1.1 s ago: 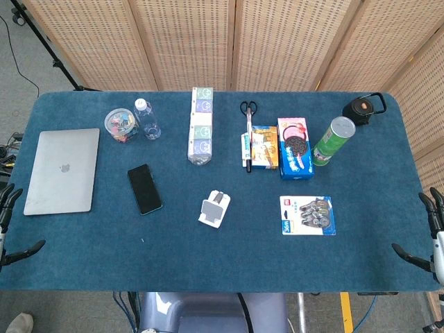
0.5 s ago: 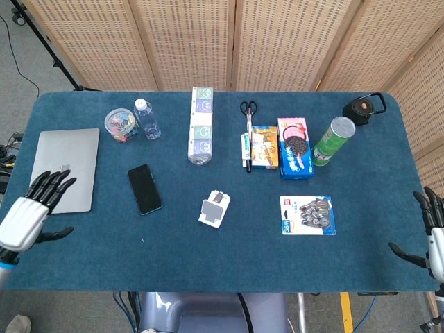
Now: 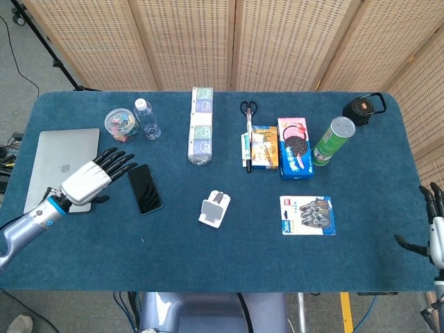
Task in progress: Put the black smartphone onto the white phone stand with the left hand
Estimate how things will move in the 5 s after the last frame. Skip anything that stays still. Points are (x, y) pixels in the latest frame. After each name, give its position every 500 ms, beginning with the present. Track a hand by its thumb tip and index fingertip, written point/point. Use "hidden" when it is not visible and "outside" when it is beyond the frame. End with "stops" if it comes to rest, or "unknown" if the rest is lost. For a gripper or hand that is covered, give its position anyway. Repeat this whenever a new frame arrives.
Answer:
black smartphone: (145, 189) (145, 189) (145, 189) (145, 189) (142, 194) (148, 171) (173, 170) (195, 184) (206, 192) (209, 193) (210, 194)
left robot hand: (109, 198)/(137, 164) (128, 201)/(159, 173) (133, 205)/(166, 180) (136, 204)/(162, 187) (134, 207)/(157, 194) (139, 183)/(164, 178) (161, 179)/(177, 169) (180, 192)/(196, 186) (190, 199)/(207, 193) (193, 200)/(210, 194) (194, 200)/(211, 194)
right robot hand: (395, 235)/(420, 186) (400, 231)/(426, 183) (402, 230)/(430, 182) (402, 230)/(430, 182) (400, 231)/(427, 182) (400, 232)/(427, 183) (402, 233)/(431, 184) (405, 237)/(437, 186) (408, 239)/(442, 189) stops

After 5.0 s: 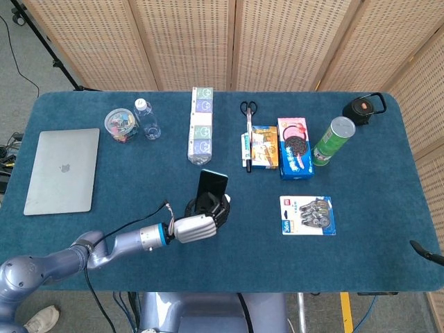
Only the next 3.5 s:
black smartphone: (210, 194) (213, 197) (214, 200) stops
left robot hand: (194, 200)/(211, 194) (198, 203)/(212, 197) (198, 205)/(213, 200) (197, 207)/(211, 203) (195, 207)/(211, 202) (195, 208)/(213, 202) (193, 202)/(212, 200) (157, 203)/(170, 185)

